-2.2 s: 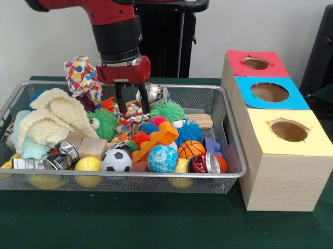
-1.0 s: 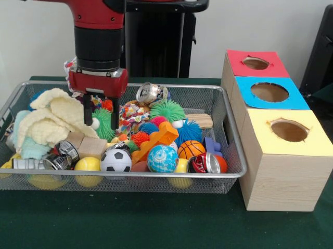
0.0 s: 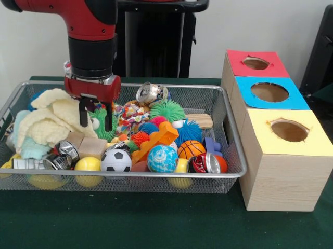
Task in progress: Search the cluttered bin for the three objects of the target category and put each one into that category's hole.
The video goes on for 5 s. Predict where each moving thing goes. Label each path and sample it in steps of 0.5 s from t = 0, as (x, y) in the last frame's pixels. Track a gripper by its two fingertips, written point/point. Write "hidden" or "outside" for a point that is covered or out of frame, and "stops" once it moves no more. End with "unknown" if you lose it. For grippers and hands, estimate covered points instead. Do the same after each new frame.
cream knitted cloth: (55, 119) (61, 119) stops
gripper: (102, 130)/(84, 127) (98, 127)/(81, 124) (112, 123)/(95, 120) (131, 120)/(114, 118) (134, 122)/(117, 120) (133, 123)/(116, 121) (134, 127)/(117, 125) (131, 129)/(113, 127) (122, 128)/(104, 125) (117, 131)/(100, 128) (110, 134)/(94, 132)

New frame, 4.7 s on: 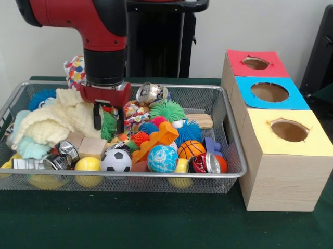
gripper: (115, 132)/(99, 130) (109, 135)/(93, 133) (114, 138)/(98, 136) (129, 132)/(112, 130) (135, 130)/(118, 128) (133, 130)/(116, 128) (128, 131)/(111, 130) (125, 132)/(108, 130) (125, 135)/(108, 133) (128, 139)/(112, 137) (131, 143)/(115, 142)

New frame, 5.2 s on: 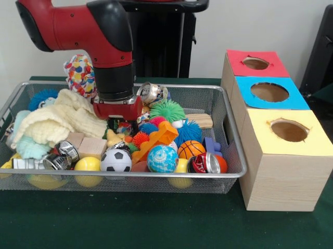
yellow plush duck: (118, 141) (116, 141) (115, 139) (111, 129) (101, 105) (101, 90) (118, 64) (128, 51) (153, 40) (185, 32) (214, 29)
gripper: (131, 146)/(115, 145) (129, 148)/(117, 147) (125, 147)/(123, 147) (120, 136)/(118, 136) (109, 114)/(107, 114) (108, 99)/(106, 99) (126, 71)/(124, 70) (135, 56)/(134, 55) (159, 45)/(158, 45) (193, 34)/(191, 34) (222, 29)/(220, 29)

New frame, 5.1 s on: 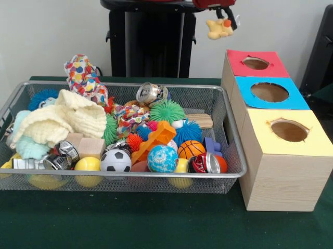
yellow plush duck: (220, 29) (239, 24) (252, 14) (250, 6) (253, 8) (258, 16) (262, 23) (257, 30) (257, 37) (260, 42) (264, 44)
gripper: (226, 29)/(225, 29) (247, 23)/(246, 23) (260, 12)/(258, 12) (257, 0)/(256, 1) (261, 2)/(259, 2) (268, 13)/(267, 13) (270, 16)/(268, 17) (264, 23)/(263, 23) (265, 32)/(264, 32) (269, 38)/(267, 38) (272, 38)/(271, 38)

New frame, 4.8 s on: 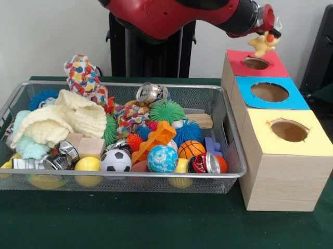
yellow plush duck: (263, 44) (265, 45) (265, 48) (265, 56) (261, 58) stops
gripper: (272, 38)/(270, 38) (274, 38)/(272, 38) (274, 42)/(273, 43) (280, 42)/(265, 46) (281, 41)/(266, 45) (283, 37)/(267, 41) (278, 35)/(262, 39) (263, 40)/(263, 40) (256, 43)/(256, 43) (252, 45)/(252, 45) (253, 48)/(253, 48)

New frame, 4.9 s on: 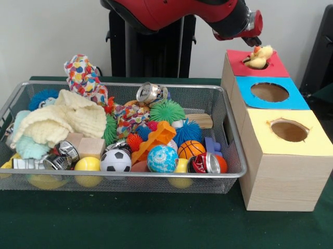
gripper: (252, 46)/(252, 46) (252, 57)/(252, 57) (252, 66)/(252, 66) (252, 64)/(252, 64) (243, 59)/(243, 59) (240, 52)/(240, 52) (242, 42)/(242, 42) (250, 40)/(250, 40) (260, 50)/(260, 50) (257, 57)/(257, 57) (247, 64)/(247, 64)

